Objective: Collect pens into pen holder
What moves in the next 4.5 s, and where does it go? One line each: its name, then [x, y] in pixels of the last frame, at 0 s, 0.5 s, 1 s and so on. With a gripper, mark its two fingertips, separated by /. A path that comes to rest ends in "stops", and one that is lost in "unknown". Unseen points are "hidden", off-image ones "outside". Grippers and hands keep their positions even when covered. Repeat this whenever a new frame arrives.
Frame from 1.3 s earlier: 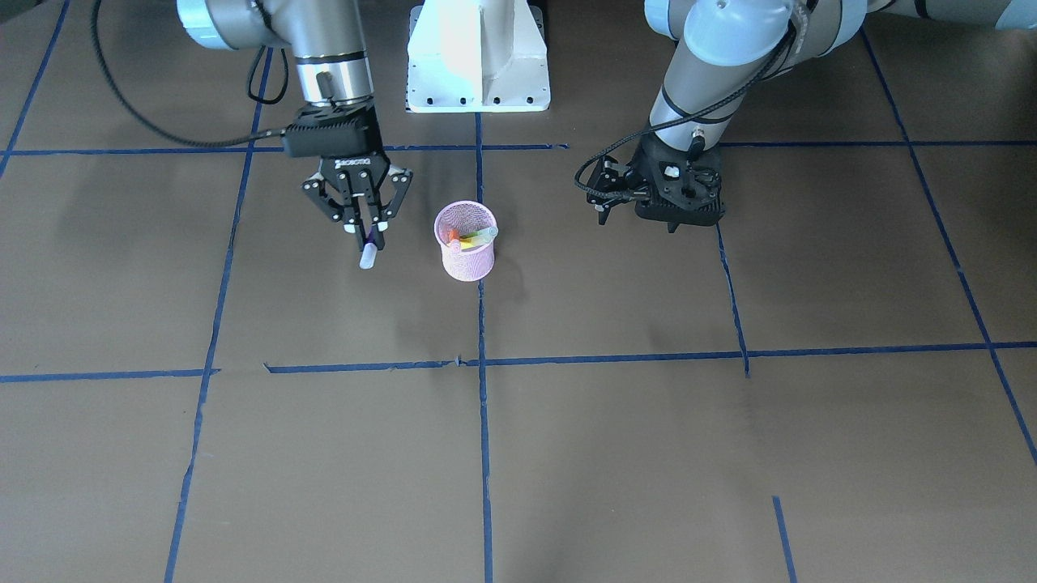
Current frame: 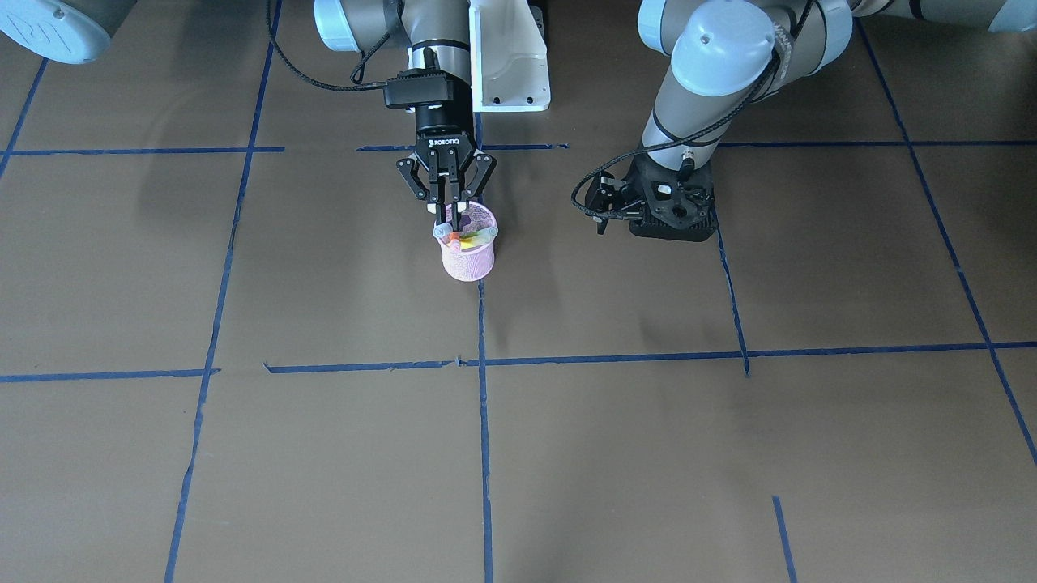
robot's left gripper: [663, 237]/[602, 231] [663, 237]/[602, 231] [662, 235]/[600, 229] [673, 238]/[610, 232] [763, 261]/[698, 250] [949, 274]/[878, 255] outside outside outside outside
robot's right gripper: [458, 235]/[446, 236] [477, 226]/[432, 228] [482, 218]/[418, 221] [432, 233]/[366, 234] [301, 256]/[227, 267] [59, 268]/outside outside outside outside outside

